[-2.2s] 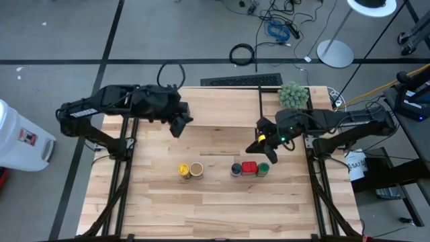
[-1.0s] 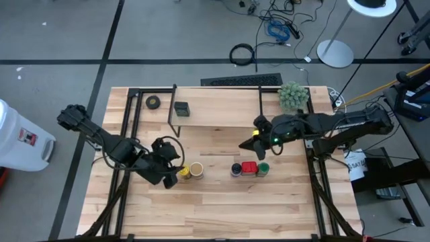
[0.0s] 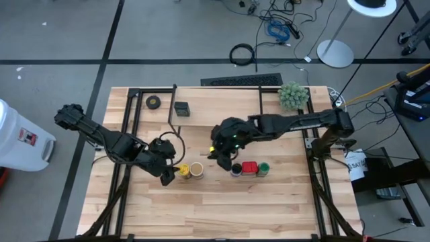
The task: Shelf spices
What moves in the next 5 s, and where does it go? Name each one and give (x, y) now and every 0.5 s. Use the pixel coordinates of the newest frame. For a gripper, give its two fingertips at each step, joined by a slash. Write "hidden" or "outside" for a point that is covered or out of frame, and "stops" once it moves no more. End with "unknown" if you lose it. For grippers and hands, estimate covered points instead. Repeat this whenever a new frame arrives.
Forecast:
robot's left gripper: (175, 157)/(180, 169) (174, 153)/(179, 165) (174, 154)/(179, 166) (174, 154)/(179, 166) (175, 142)/(181, 154) (174, 101)/(179, 114) (181, 99)/(182, 112) (182, 98)/(183, 111) (182, 101)/(183, 110) (182, 101)/(183, 110) (179, 97)/(181, 108)
robot's right gripper: (208, 158)/(209, 153) (199, 173)/(200, 161) (198, 177)/(199, 161) (197, 176)/(197, 159) (198, 176)/(198, 159) (194, 174)/(195, 157) (197, 170)/(197, 152) (204, 163)/(204, 145) (207, 153)/(207, 135) (209, 146)/(210, 128) (211, 144)/(213, 127)

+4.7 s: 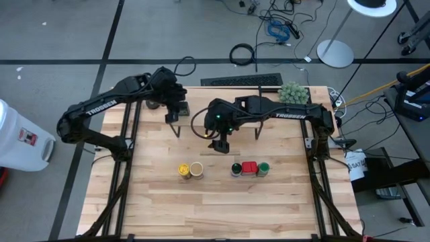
yellow-lidded spice jar: (185, 171) (185, 171) (185, 171) (185, 171) (185, 171) (185, 171) (185, 171) (185, 171) (181, 169) (182, 149) (190, 128)
robot's left gripper: (184, 99)/(185, 108) (175, 112)/(176, 123) (182, 143)/(185, 155) (182, 157)/(182, 174) (186, 164)/(185, 180) (188, 163)/(187, 179) (185, 164)/(184, 177) (185, 166)/(185, 176) (179, 162)/(179, 173) (180, 141)/(182, 152) (186, 111)/(189, 122)
robot's right gripper: (209, 146)/(210, 128) (216, 138)/(219, 121) (218, 130)/(222, 114) (217, 133)/(221, 117) (215, 133)/(219, 117) (215, 135)/(219, 118) (215, 135)/(219, 118) (215, 135)/(219, 118) (215, 135)/(219, 118) (222, 127)/(226, 110) (233, 108)/(238, 91)

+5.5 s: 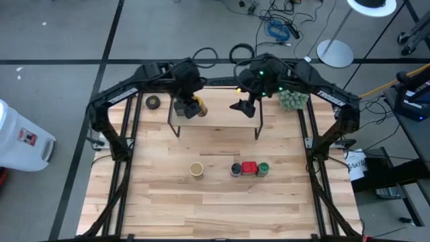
robot's left gripper: (195, 98)/(199, 107) (194, 97)/(199, 106) (191, 97)/(196, 105) (191, 98)/(196, 106) (191, 99)/(197, 107) (191, 98)/(198, 108) (190, 93)/(198, 103) (183, 82)/(190, 94) (187, 118)/(190, 133) (195, 139)/(198, 155) (196, 137)/(198, 153)
robot's right gripper: (231, 106)/(237, 90) (231, 106)/(236, 90) (231, 106)/(236, 90) (231, 106)/(236, 90) (231, 106)/(236, 90) (231, 105)/(237, 88) (231, 105)/(237, 88) (230, 112)/(234, 95) (233, 130)/(237, 114) (258, 169)/(259, 150) (262, 178)/(265, 159)

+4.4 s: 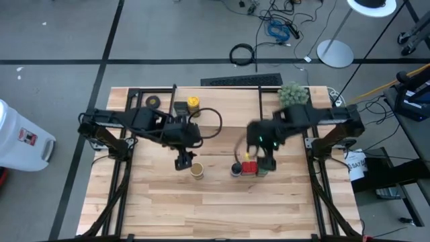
green-lidded spice jar: (263, 169) (263, 169) (263, 169) hidden hidden hidden hidden hidden (253, 153) (241, 116) (233, 104)
robot's left gripper: (194, 139)/(196, 154) (196, 137)/(198, 153) (195, 136)/(199, 151) (196, 131)/(200, 146) (195, 131)/(200, 146) (195, 131)/(200, 146) (195, 131)/(200, 146) (195, 131)/(200, 146) (196, 130)/(200, 145) (195, 128)/(200, 143) (191, 112)/(198, 126)
robot's right gripper: (257, 164)/(258, 146) (262, 177)/(264, 158) (262, 176)/(266, 159) (261, 177)/(263, 160) (261, 178)/(262, 162) (261, 173)/(262, 163) (261, 174)/(262, 165) (262, 171)/(263, 163) (255, 155)/(256, 146) (242, 116)/(245, 107) (234, 103)/(236, 94)

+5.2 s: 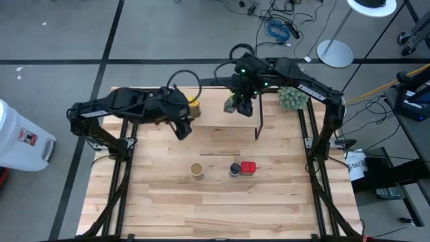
robot's left gripper: (186, 105)/(194, 118) (183, 96)/(192, 109) (184, 95)/(193, 108) (185, 95)/(194, 108) (185, 95)/(194, 108) (185, 95)/(193, 108) (186, 100)/(194, 113) stops

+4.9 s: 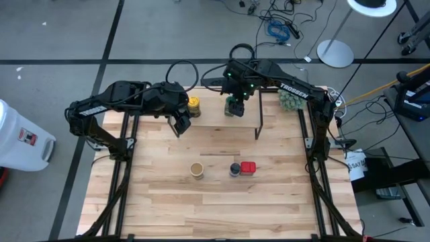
robot's left gripper: (187, 101)/(195, 114) (187, 101)/(195, 113) (187, 101)/(195, 114) (187, 101)/(195, 114) (187, 101)/(195, 114) (192, 116)/(198, 129) (192, 145)/(196, 160) (192, 156)/(195, 173) (196, 158)/(197, 175) stops
robot's right gripper: (230, 108)/(233, 98) (231, 107)/(232, 99) (232, 107)/(232, 98) (232, 107)/(232, 97) (233, 106)/(233, 96) (237, 104)/(238, 94) (239, 103)/(242, 94) (240, 113)/(243, 103) (237, 124)/(242, 115) (237, 133)/(242, 123) (237, 137)/(242, 127)

